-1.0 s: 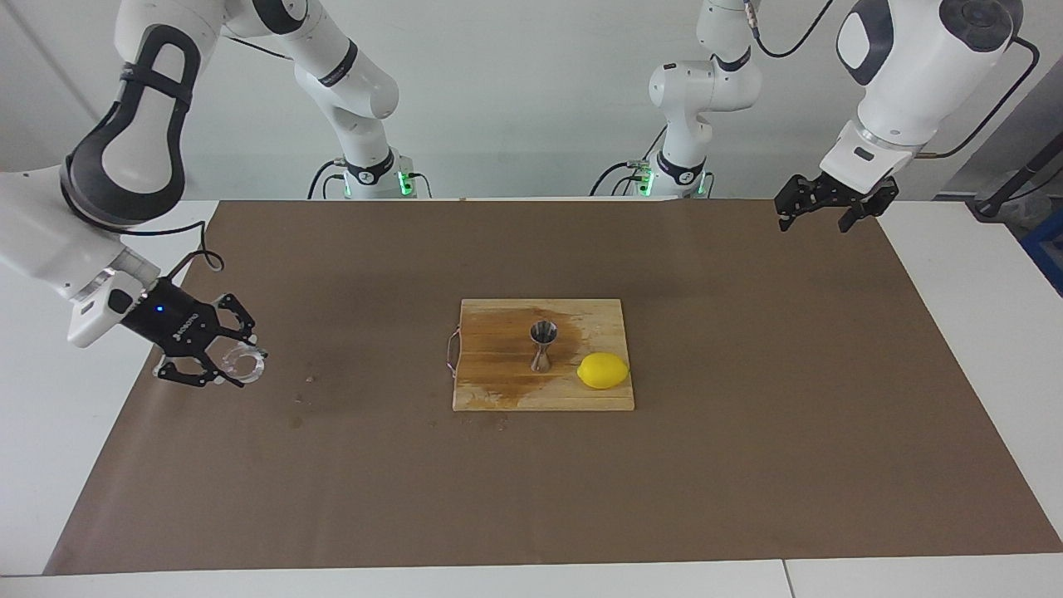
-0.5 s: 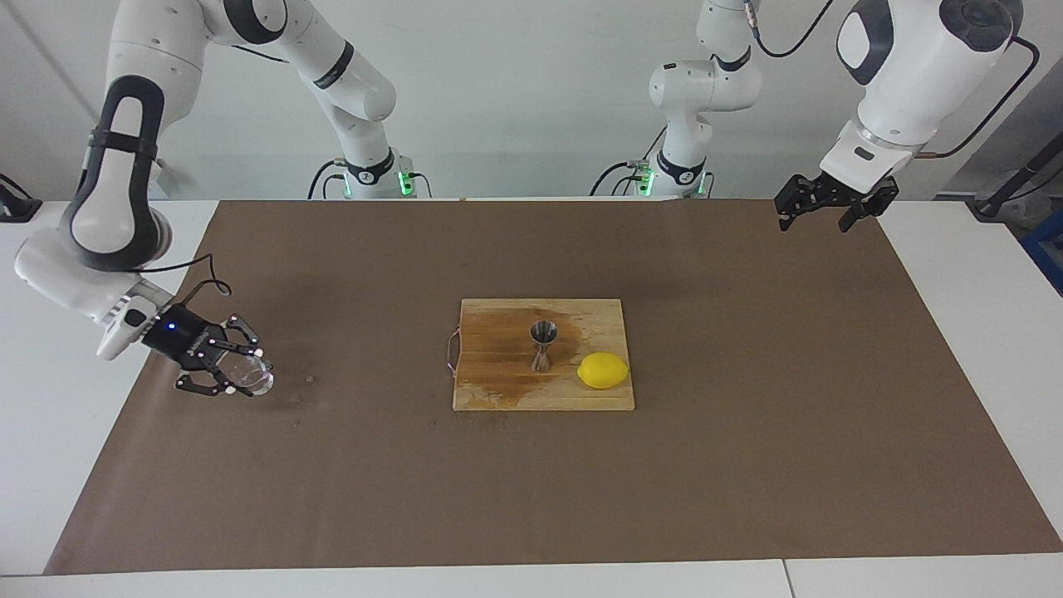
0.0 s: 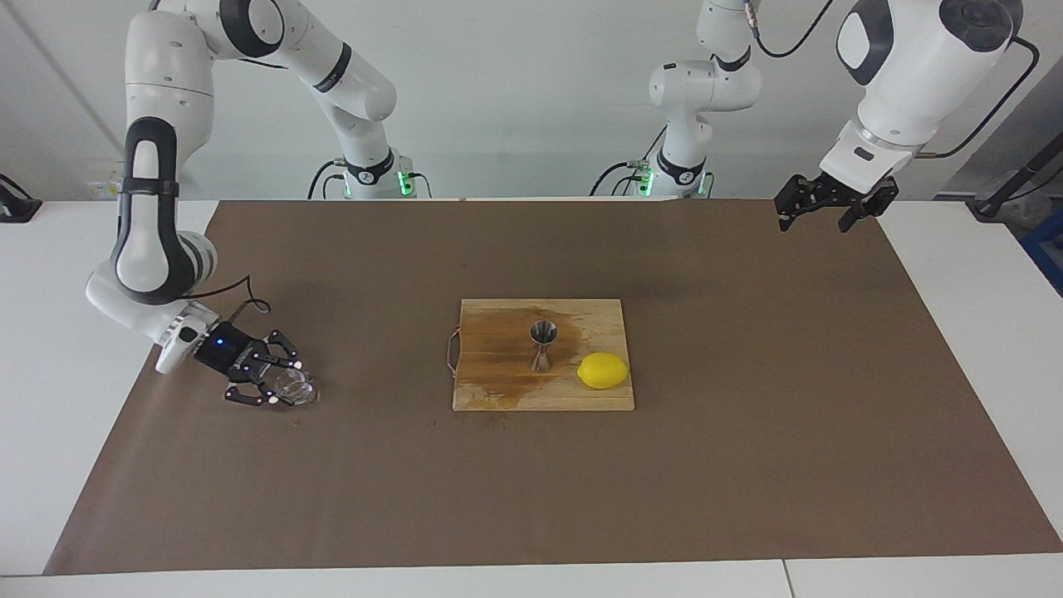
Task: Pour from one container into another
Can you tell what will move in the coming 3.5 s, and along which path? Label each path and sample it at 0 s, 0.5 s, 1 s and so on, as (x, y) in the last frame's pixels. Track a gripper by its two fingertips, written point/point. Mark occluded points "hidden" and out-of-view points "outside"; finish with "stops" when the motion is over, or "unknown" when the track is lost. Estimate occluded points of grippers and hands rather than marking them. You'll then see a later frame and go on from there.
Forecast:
robot's right gripper: (294, 404)/(309, 383) (289, 404)/(315, 365) (234, 400)/(280, 359) (183, 388)/(242, 365) (193, 338)/(255, 340) (158, 230)/(222, 239) (175, 223)/(234, 231) (175, 215)/(236, 221)

